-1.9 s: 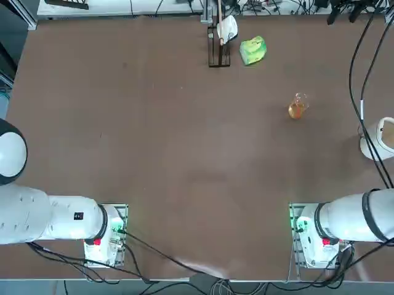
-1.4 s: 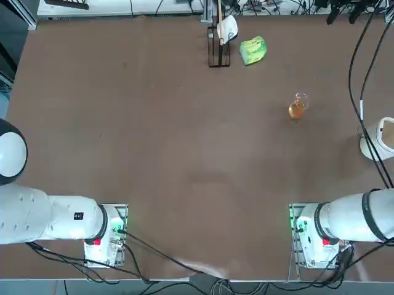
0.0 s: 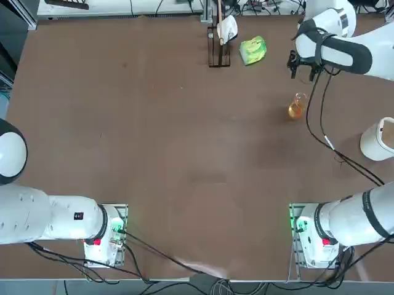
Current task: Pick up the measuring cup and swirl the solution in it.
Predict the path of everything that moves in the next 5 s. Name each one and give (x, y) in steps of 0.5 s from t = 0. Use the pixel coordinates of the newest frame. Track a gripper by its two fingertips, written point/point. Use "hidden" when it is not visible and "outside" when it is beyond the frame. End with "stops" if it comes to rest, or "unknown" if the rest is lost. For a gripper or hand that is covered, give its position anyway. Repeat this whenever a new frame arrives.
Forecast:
thin red stirrer: (297, 104) (297, 104) (297, 104) (297, 104) (297, 104) (297, 104) (298, 101) (299, 98) (300, 95) (311, 88) (320, 84)
right gripper: (293, 78)/(311, 81) (289, 86)/(306, 89) (289, 91)/(304, 93) (289, 92)/(304, 94) (290, 95)/(303, 96) (291, 96)/(302, 98) (294, 93)/(303, 95) (297, 90)/(303, 91) (300, 87)/(303, 87) (311, 80)/(315, 80) (321, 75)/(325, 76)

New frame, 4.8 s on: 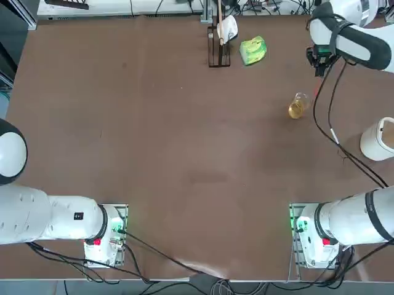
thin red stirrer: (317, 85) (324, 83) (329, 82) (319, 85) (312, 88) (308, 91) (303, 98) (303, 101) (305, 100) (303, 100) (301, 101)
right gripper: (318, 76)/(321, 77) (324, 74)/(329, 74) (330, 73)/(334, 73) (322, 75)/(326, 76) (315, 78)/(318, 79) (312, 82)/(315, 82) (307, 88)/(310, 89) (307, 93)/(310, 94) (308, 91)/(312, 92) (306, 92)/(309, 93) (303, 93)/(307, 94)

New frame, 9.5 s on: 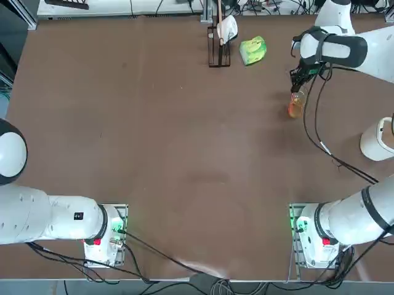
thin red stirrer: (292, 102) (295, 104) (299, 106) stops
right gripper: (292, 92)/(296, 92) (296, 95)/(300, 96) (300, 98)/(304, 99) (304, 97)/(307, 97) (302, 93)/(306, 94) (301, 92)/(305, 93) (301, 93)/(305, 93) (299, 95)/(303, 93) (292, 96)/(305, 92) (286, 92)/(303, 86) (293, 68)/(312, 65)

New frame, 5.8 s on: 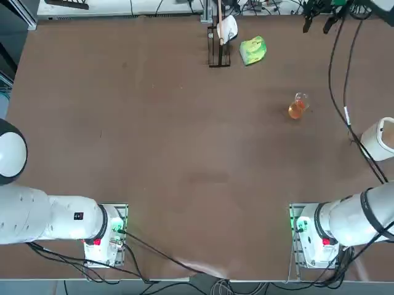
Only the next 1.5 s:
right gripper: (305, 33)/(325, 34) (314, 20)/(336, 22) (326, 22)/(350, 23) (332, 26)/(356, 26)

